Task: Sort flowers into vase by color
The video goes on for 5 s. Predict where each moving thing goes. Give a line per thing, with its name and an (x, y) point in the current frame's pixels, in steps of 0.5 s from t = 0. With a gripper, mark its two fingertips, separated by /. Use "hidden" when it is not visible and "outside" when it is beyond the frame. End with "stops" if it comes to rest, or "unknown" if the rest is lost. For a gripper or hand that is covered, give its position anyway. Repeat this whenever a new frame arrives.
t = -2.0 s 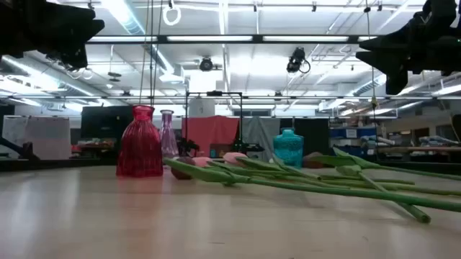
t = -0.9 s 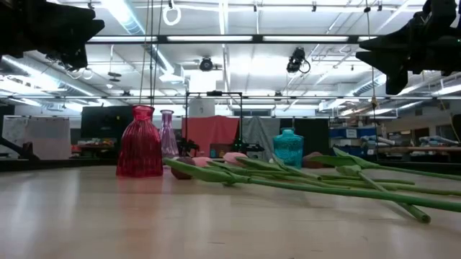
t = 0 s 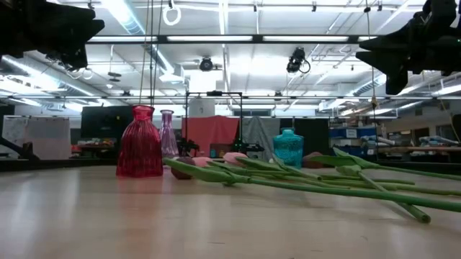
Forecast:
dark red tulip: (380, 165) (380, 165) (380, 165) (380, 165) (380, 165) (380, 165) (380, 165) (380, 165) (380, 165) (370, 160) (352, 146)
robot's left gripper: (102, 23)/(93, 15) (100, 14)/(91, 2) outside outside (103, 11)/outside (103, 9)/outside (111, 45)/(111, 40) (109, 37)/(110, 33) (110, 39)/(111, 35) (110, 44)/(111, 40) (110, 48)/(112, 44)
robot's right gripper: (359, 46)/(356, 56) (359, 46)/(356, 56) (359, 45)/(356, 55) (360, 33)/(358, 44) (339, 87)/(340, 93) (332, 102)/(335, 106) (359, 118)/(370, 127) (388, 165)/(396, 167) (381, 169)/(384, 169) (374, 163)/(374, 163) (370, 150)/(371, 151)

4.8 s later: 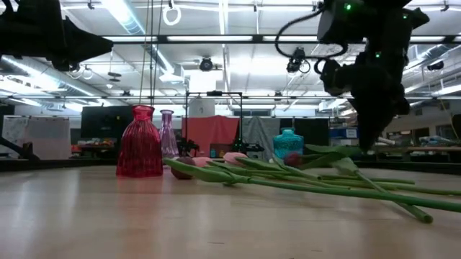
dark red tulip: (364, 153) (333, 135) (302, 117) (263, 87) (227, 45) (240, 53) (264, 62) (275, 76) (274, 90) (272, 94) (271, 96)
robot's left gripper: (110, 48)/(112, 44) (110, 48)/(112, 45) (110, 48)/(112, 45) (112, 43)/(111, 38) (112, 47)/(112, 42) (112, 49)/(112, 45) (112, 54)/(112, 50) (113, 58)/(113, 53) (113, 58)/(113, 53) (112, 58)/(113, 54) (112, 53)/(112, 50)
robot's right gripper: (365, 149)/(365, 149) (374, 166)/(379, 167) (369, 170)/(370, 170) (249, 75)/(249, 76) (211, 40)/(211, 40) (243, 49)/(243, 49) (263, 59)/(263, 59) (273, 73)/(274, 73) (281, 87)/(286, 90) (301, 97)/(308, 101) (346, 141)/(361, 145)

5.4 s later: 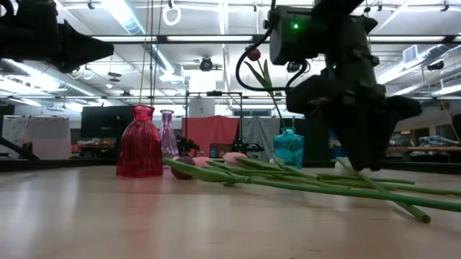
white tulip: (379, 189) (372, 179) (351, 159) (271, 97) (191, 36) (188, 46) (183, 56) (180, 65) (179, 72) (178, 83) (178, 93)
robot's left gripper: (112, 51)/(112, 47) (112, 50)/(112, 47) (112, 51)/(112, 48) (112, 53)/(112, 48) (112, 53)/(112, 49) (112, 54)/(112, 50) (112, 52)/(112, 47) (109, 34)/(106, 26) (108, 21)/(106, 14) (108, 23)/(106, 17) (109, 32)/(108, 27)
robot's right gripper: (361, 169)/(378, 170) (362, 179)/(371, 178) (337, 152)/(337, 152) (215, 72)/(215, 72) (194, 27)/(194, 27) (189, 33)/(189, 33) (185, 47)/(185, 47) (179, 55)/(180, 55) (180, 65)/(181, 66) (177, 70)/(184, 75) (188, 69)/(197, 72)

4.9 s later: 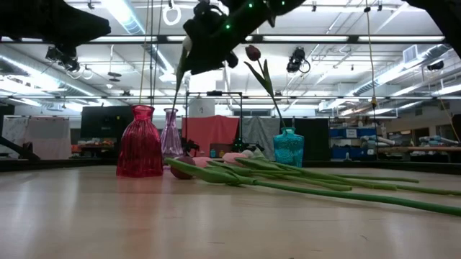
white tulip: (326, 169) (326, 169) (326, 169) (326, 169) (326, 169) (323, 168) (303, 141) (261, 83) (217, 73) (213, 60) (216, 47)
robot's left gripper: (109, 29)/(107, 24) (110, 37)/(108, 32) (109, 37)/(108, 31) (109, 37)/(108, 32) (109, 36)/(108, 31) (109, 36)/(107, 31) (109, 36)/(107, 32) (108, 30)/(104, 23) (110, 27)/(106, 19) (118, 23)/(116, 15) (154, 24)/(156, 16)
robot's right gripper: (184, 70)/(192, 73) (213, 48)/(222, 54) (242, 63)/(252, 71) (265, 111)/(278, 116) (271, 152)/(282, 150) (271, 172)/(281, 171) (270, 142)/(272, 142) (230, 78)/(231, 79) (199, 51)/(200, 52) (201, 40)/(201, 41) (203, 21)/(203, 21)

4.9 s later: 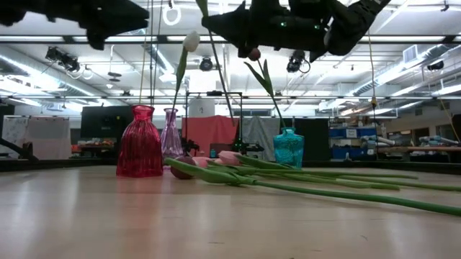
white tulip: (215, 47) (227, 47) (229, 30) (227, 31) (224, 32) (196, 32) (162, 34) (167, 51) (172, 66) (173, 78) (173, 90)
robot's left gripper: (148, 23)/(150, 15) (186, 29)/(190, 23) (214, 42)/(218, 35) (230, 39)/(233, 32) (239, 33)/(239, 33) (205, 25)/(205, 25) (165, 31)/(165, 31) (169, 44)/(169, 44) (180, 72)/(180, 72) (164, 87)/(169, 85) (152, 72)/(154, 66)
robot's right gripper: (203, 21)/(203, 22) (219, 19)/(219, 20) outside outside (221, 5)/(221, 7) (220, 7)/(220, 17) (219, 9)/(219, 19) (218, 10)/(218, 21) (217, 14)/(217, 24) (216, 23)/(216, 33) (218, 65)/(224, 70)

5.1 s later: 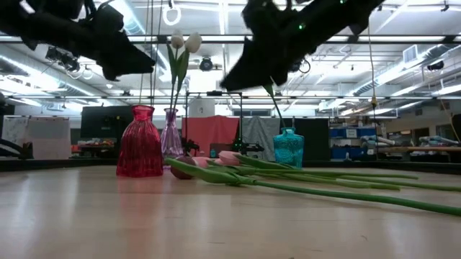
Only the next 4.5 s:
white tulip: (308, 171) (308, 171) (303, 169) (276, 144) (241, 67) (222, 56) (203, 44) (192, 38) (183, 41) (159, 34)
robot's left gripper: (153, 70)/(155, 63) (157, 61)/(157, 53) (154, 73)/(153, 65) (154, 68)/(152, 58) (156, 58)/(153, 46) (175, 46)/(169, 32) (201, 40)/(199, 28) (207, 45)/(206, 40) (201, 49)/(201, 49) (165, 41)/(165, 41)
robot's right gripper: (222, 87)/(227, 91) (243, 146)/(245, 146) (258, 177)/(260, 174) (255, 145)/(256, 144) (214, 43)/(215, 44) (177, 5)/(178, 7) outside (176, 13)/(176, 14) (176, 20)/(178, 23) (194, 24)/(199, 32)

